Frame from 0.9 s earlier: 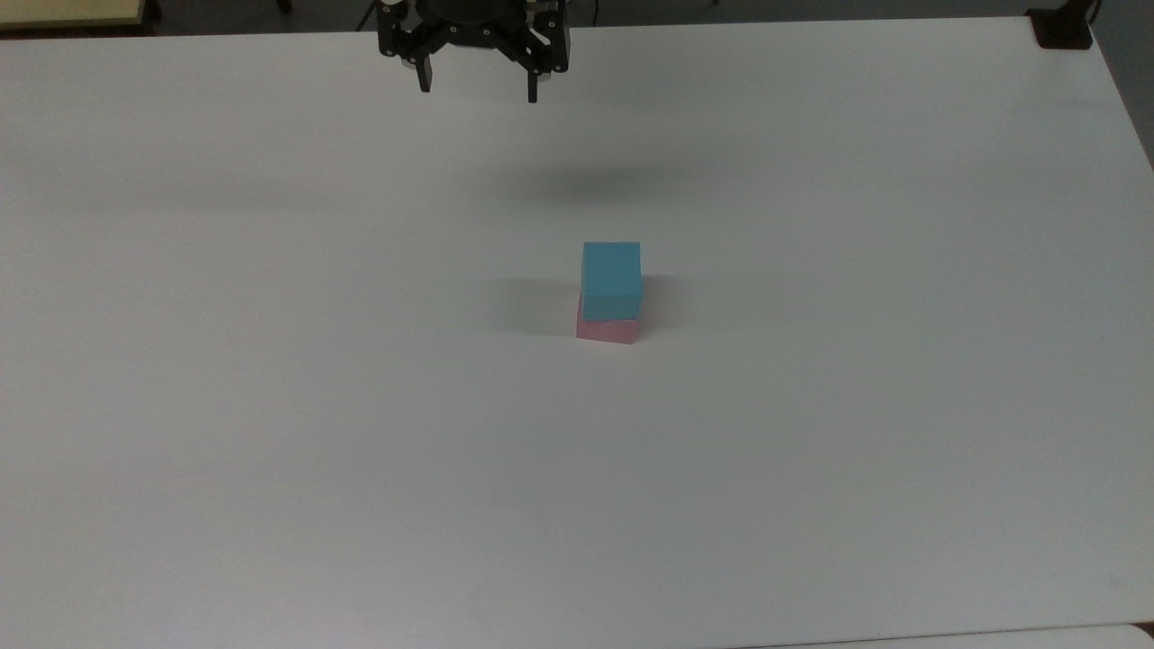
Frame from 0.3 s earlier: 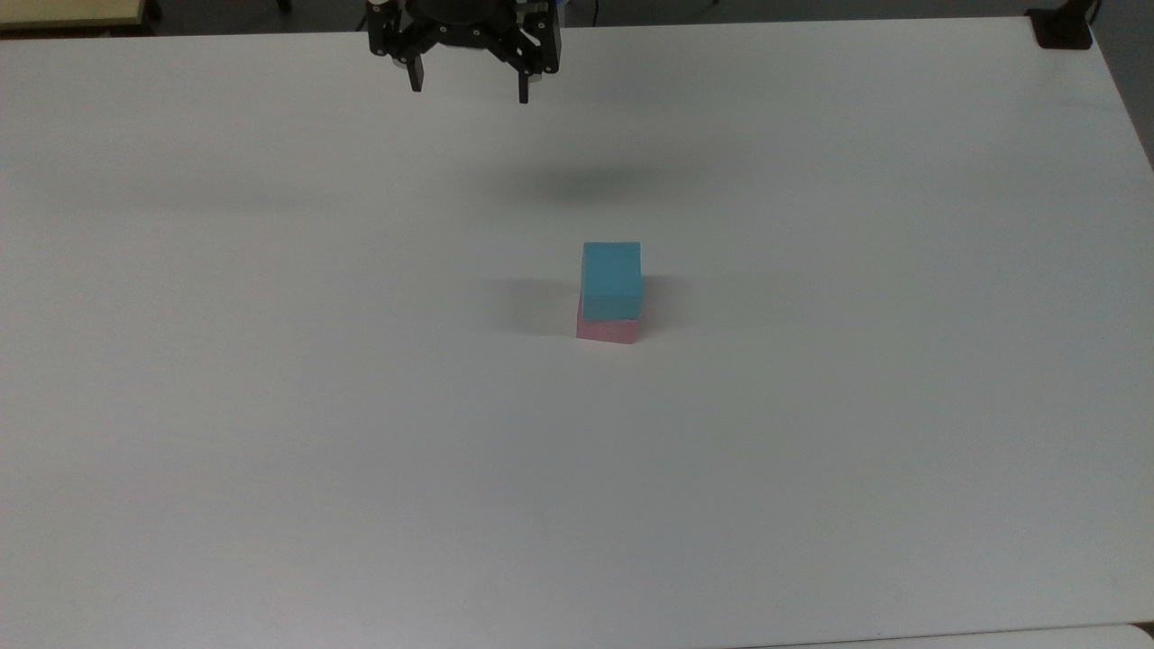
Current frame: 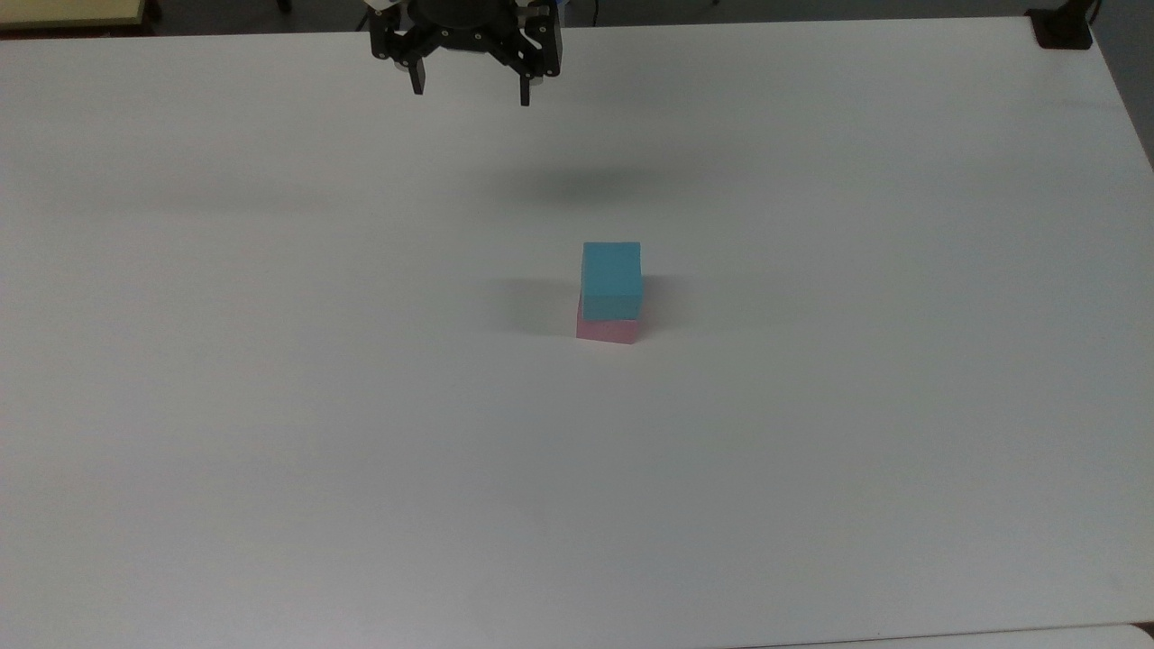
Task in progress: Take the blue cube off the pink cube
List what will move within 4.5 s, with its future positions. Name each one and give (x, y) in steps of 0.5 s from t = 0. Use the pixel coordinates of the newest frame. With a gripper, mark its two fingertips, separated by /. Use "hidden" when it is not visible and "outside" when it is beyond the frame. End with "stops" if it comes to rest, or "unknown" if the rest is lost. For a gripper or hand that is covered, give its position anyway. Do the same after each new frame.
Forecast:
blue cube: (611, 281) (611, 281) (611, 281) (611, 281) (614, 283) (501, 280) (389, 305) (371, 315) stops
gripper: (425, 86)/(523, 99) (510, 140)/(605, 150) (592, 235)/(677, 248) (576, 258)/(660, 271) (586, 280)/(642, 287) (487, 277)/(539, 283) (356, 300)/(405, 307) (320, 292)/(403, 305) (350, 114)/(451, 127) (413, 65)/(516, 70)

